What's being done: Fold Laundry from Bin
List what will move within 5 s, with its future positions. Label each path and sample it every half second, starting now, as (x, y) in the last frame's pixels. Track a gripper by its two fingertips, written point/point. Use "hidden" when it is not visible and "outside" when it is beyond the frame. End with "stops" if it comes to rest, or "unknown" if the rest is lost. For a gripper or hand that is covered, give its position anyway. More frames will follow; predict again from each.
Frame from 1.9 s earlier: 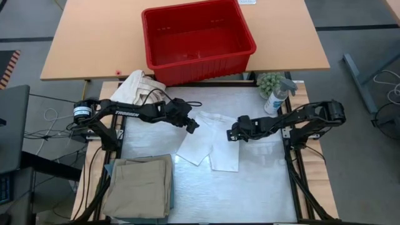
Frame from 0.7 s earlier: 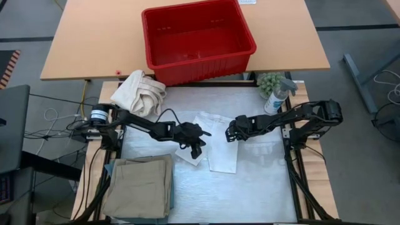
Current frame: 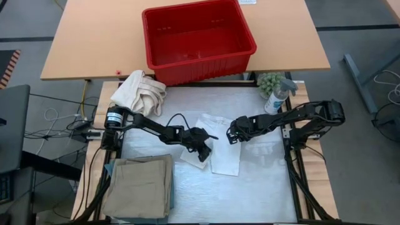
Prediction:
white shorts: (213, 144) (226, 146) (227, 146) (227, 146) (231, 145) (230, 143) (226, 143) stops
robot's left gripper: (209, 152)/(209, 152) (217, 154)/(217, 154) (212, 131)/(212, 131) (211, 128)/(211, 128) (212, 132)/(212, 132) (214, 131)/(214, 131) stops
robot's right gripper: (238, 137)/(238, 137) (246, 130)/(246, 130) (246, 129)/(246, 129) (246, 130)/(246, 130) (238, 126)/(238, 126) (230, 125)/(230, 125) (217, 132)/(217, 132) (212, 133)/(214, 131) (232, 124)/(238, 119) (238, 124)/(244, 121) (237, 126)/(243, 122)

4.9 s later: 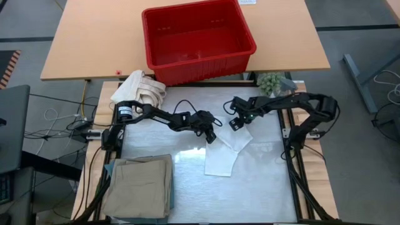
white shorts: (226, 144) (225, 143) (225, 143) (224, 144) (223, 145) (222, 147) (221, 149) (221, 150) (220, 152) stops
robot's left gripper: (215, 130)/(215, 130) (215, 130)/(215, 130) (216, 130)/(216, 130) (216, 132)/(216, 132) (219, 129)/(221, 130) (216, 117)/(217, 118) (210, 113)/(210, 113) (213, 123)/(213, 123) (214, 125)/(214, 125) (214, 125)/(214, 125) (210, 132)/(210, 132)
robot's right gripper: (237, 125)/(243, 121) (239, 123)/(239, 123) (231, 126)/(231, 126) (227, 138)/(227, 138) (226, 143)/(227, 143) (226, 144)/(226, 144) (221, 150)/(221, 150) (221, 161)/(221, 161) (219, 163)/(219, 161) (219, 166)/(220, 158) (226, 150)/(232, 145)

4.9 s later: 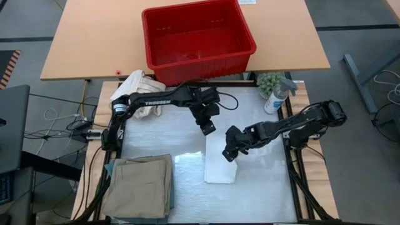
robot's left gripper: (211, 132)/(211, 132) (204, 135)/(204, 136) (193, 147)/(194, 149) (209, 154)/(210, 156) (209, 155)/(209, 157) (210, 152)/(210, 155) (213, 163)/(213, 165) (213, 162)/(213, 165) (209, 163)/(209, 165) (209, 164)/(209, 166) (208, 158)/(209, 160)
robot's right gripper: (226, 150)/(232, 145) (227, 146)/(234, 141) (228, 140)/(235, 136) (232, 138)/(239, 133) (234, 138)/(241, 134) (230, 145)/(237, 141) (225, 142)/(232, 139) (224, 145)/(231, 142) (222, 147)/(226, 146) (224, 146)/(225, 146) (226, 144)/(226, 143)

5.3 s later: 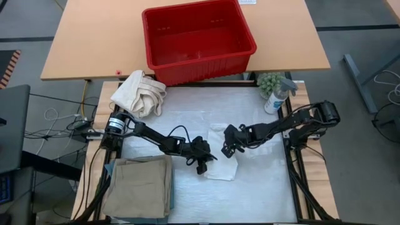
white shorts: (222, 153) (222, 153) (222, 153) (222, 149) (222, 149) (221, 148) (219, 143) (220, 144) (220, 146) (218, 149) (217, 151)
robot's left gripper: (208, 157)/(209, 159) (208, 155)/(209, 157) (208, 154)/(208, 156) (214, 147)/(214, 149) (208, 162)/(208, 162) (203, 161)/(203, 161) (197, 143)/(197, 143) (215, 146)/(215, 146) (207, 165)/(207, 165) (202, 162)/(202, 162) (192, 153)/(192, 153)
robot's right gripper: (225, 142)/(226, 142) (225, 144)/(225, 144) (226, 145)/(226, 145) (230, 140)/(231, 140) (230, 139)/(231, 139) (229, 138)/(229, 138) (230, 141)/(231, 141) (231, 141)/(231, 141) (230, 142)/(231, 141) (229, 150)/(229, 149) (228, 154)/(229, 154)

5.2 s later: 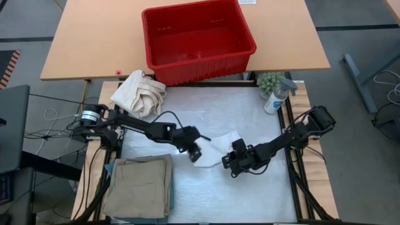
white shorts: (217, 151) (217, 151) (216, 151) (214, 152) (217, 153) (217, 154) (217, 155) (217, 153) (213, 155) (209, 157) (205, 157)
robot's left gripper: (200, 150)/(200, 150) (210, 154)/(210, 154) (209, 157)/(209, 157) (208, 158)/(208, 158) (210, 160)/(210, 160) (213, 144)/(213, 144) stops
robot's right gripper: (228, 154)/(228, 154) (227, 152)/(227, 152) (225, 151)/(226, 151) (221, 148)/(221, 148) (229, 147)/(229, 146) (229, 148)/(229, 148) (229, 148)/(229, 148) (228, 148)/(228, 148) (217, 151)/(217, 150) (217, 162)/(217, 162) (211, 174)/(211, 173)

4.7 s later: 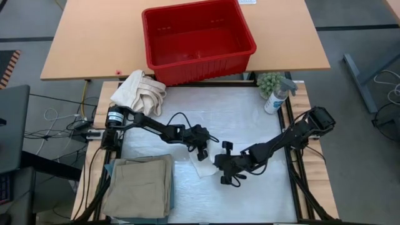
white shorts: (207, 157) (204, 157) (201, 157) (200, 154) (199, 151) (198, 149) (197, 148) stops
robot's left gripper: (210, 145)/(210, 145) (212, 144)/(212, 144) (211, 144)/(211, 144) (204, 131)/(204, 131) (200, 126)/(200, 126) (188, 144)/(188, 144) (190, 155)/(190, 155) stops
robot's right gripper: (213, 165)/(213, 164) (209, 171)/(209, 171) (204, 169)/(204, 168) (203, 170)/(204, 165) (202, 167)/(204, 157) (208, 159)/(210, 149) (207, 154)/(211, 145) (206, 156)/(211, 148) (208, 152)/(208, 151) (202, 148)/(202, 148) (201, 139)/(201, 139)

